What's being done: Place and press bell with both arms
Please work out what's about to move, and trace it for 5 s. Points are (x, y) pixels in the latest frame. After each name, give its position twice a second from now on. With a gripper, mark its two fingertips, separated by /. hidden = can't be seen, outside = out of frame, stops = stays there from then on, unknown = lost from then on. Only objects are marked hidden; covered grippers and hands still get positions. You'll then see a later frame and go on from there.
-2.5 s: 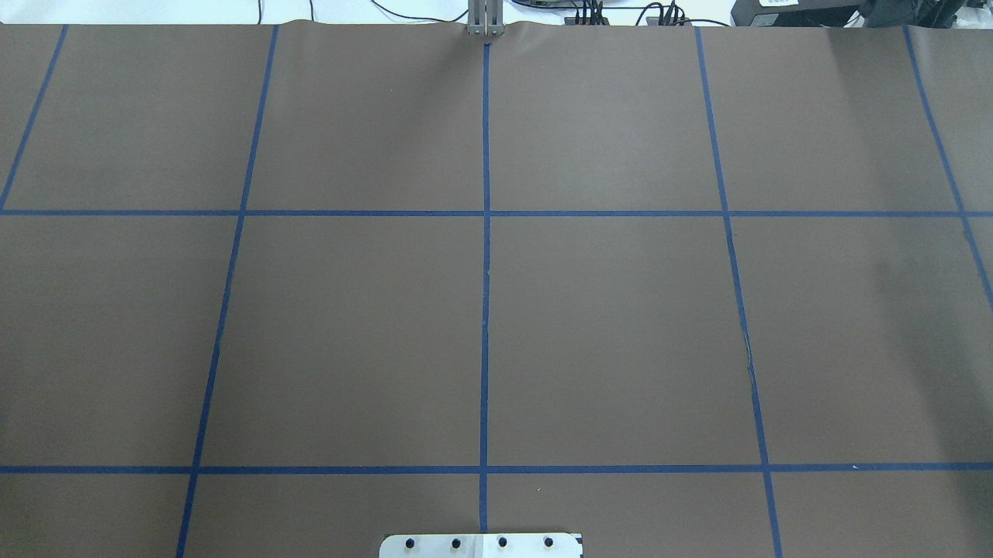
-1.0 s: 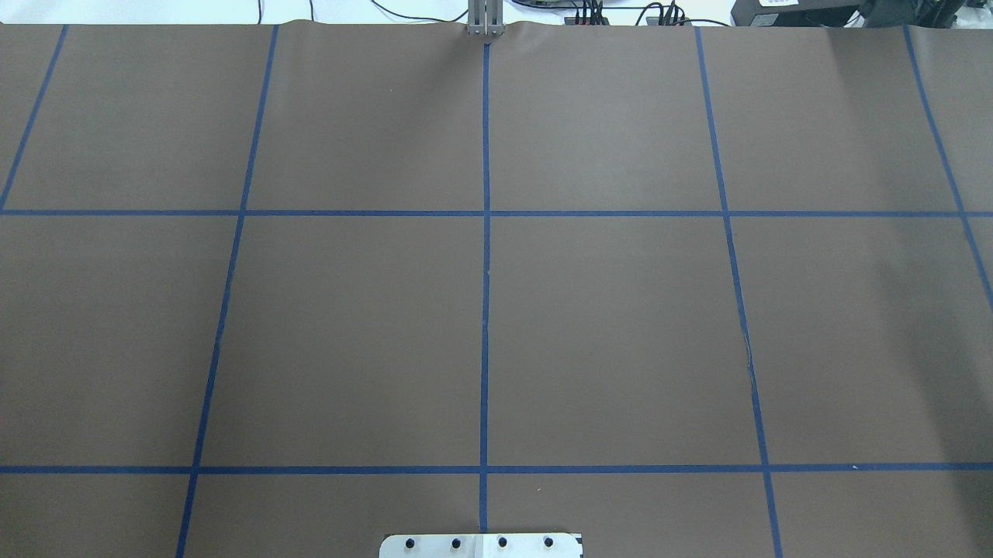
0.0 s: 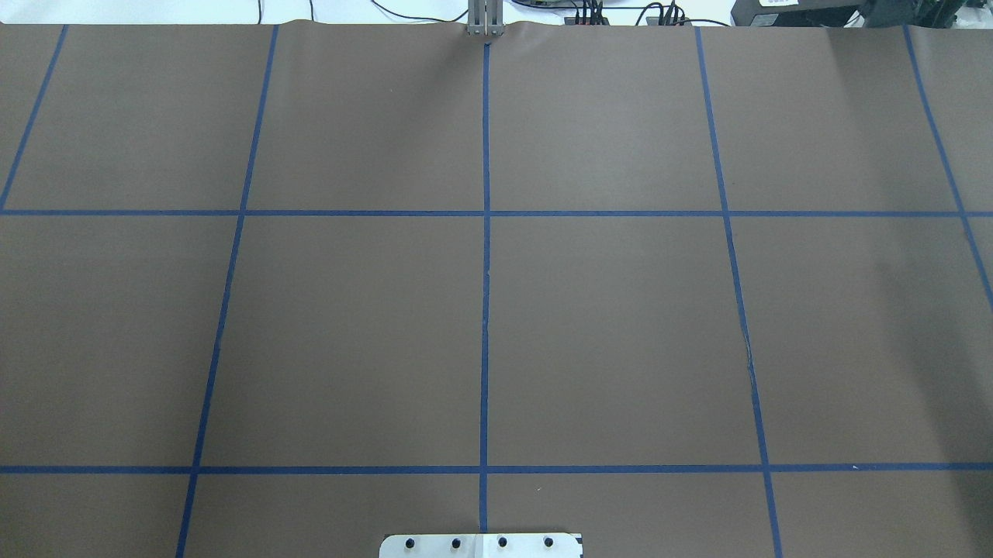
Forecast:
light blue bell: hidden hidden hidden hidden hidden hidden hidden (53, 269) (245, 237) (402, 263) (463, 283)
robot's left gripper: outside outside outside outside outside outside outside (17, 268)/(62, 261) (243, 231)/(288, 227) (388, 263)/(430, 258) (446, 287)/(485, 283)

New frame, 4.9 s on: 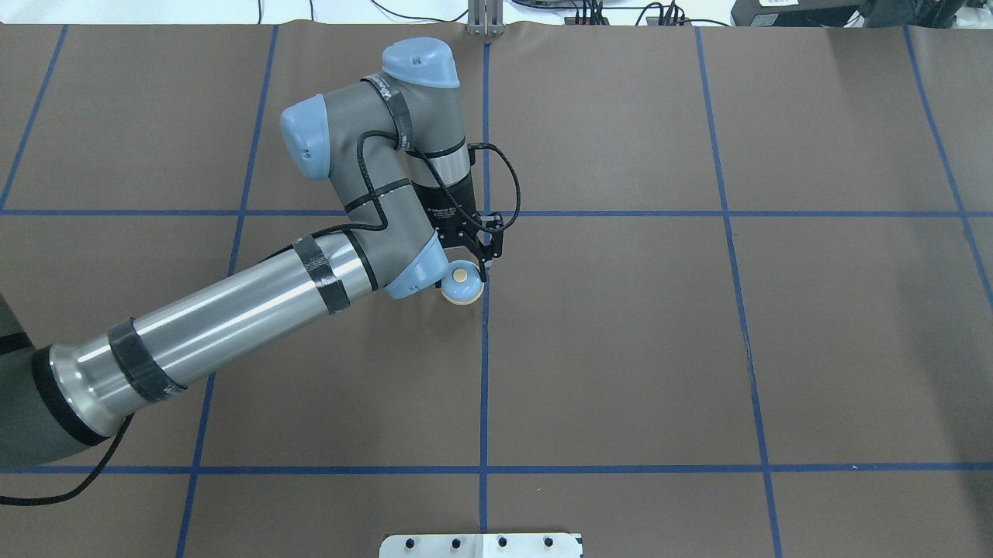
light blue bell: (461, 282) (478, 288) (486, 291) stops
robot's left gripper: (442, 284)/(482, 279) (460, 293)/(498, 287) (468, 292)/(507, 286) (462, 291)/(513, 283) (461, 273)/(518, 262) (376, 260)/(436, 247) (221, 244)/(279, 239) (93, 227)/(148, 231) (58, 229)/(113, 236) stops
robot's right gripper: outside outside outside outside outside (926, 209)/(978, 212) (704, 201)/(759, 211) (566, 244)/(577, 246) (491, 239)/(491, 239) (485, 276)/(485, 276) (490, 286)/(490, 286)

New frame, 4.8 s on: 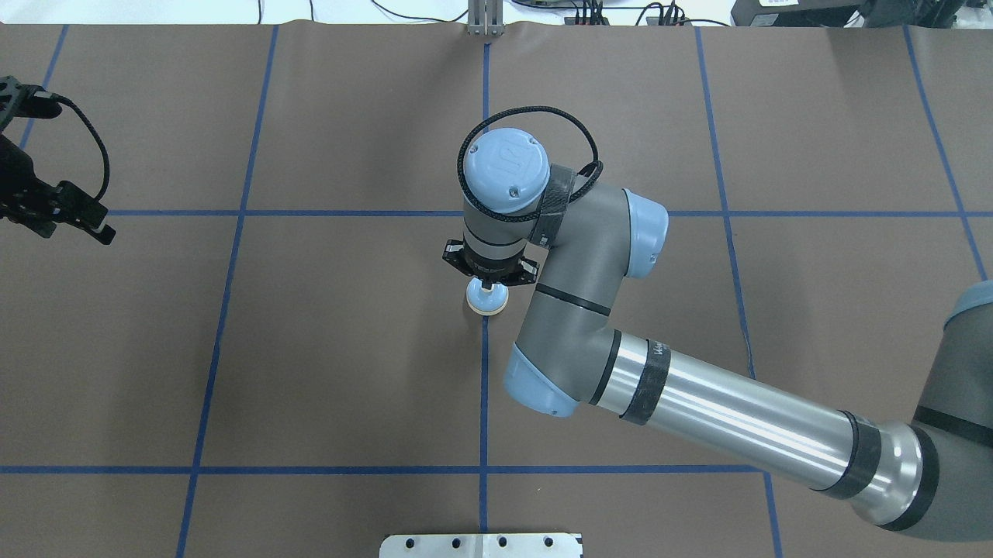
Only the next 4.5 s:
robot's left gripper: (54, 232)/(109, 239) (51, 234)/(107, 240) (51, 234)/(107, 241) (49, 230)/(105, 237) (13, 217)/(68, 225) outside outside outside outside outside
robot's right gripper: (487, 284)/(487, 284) (489, 287)/(489, 287) (490, 277)/(490, 277) (604, 259)/(604, 259) (802, 230)/(802, 230) (959, 223)/outside outside outside outside outside

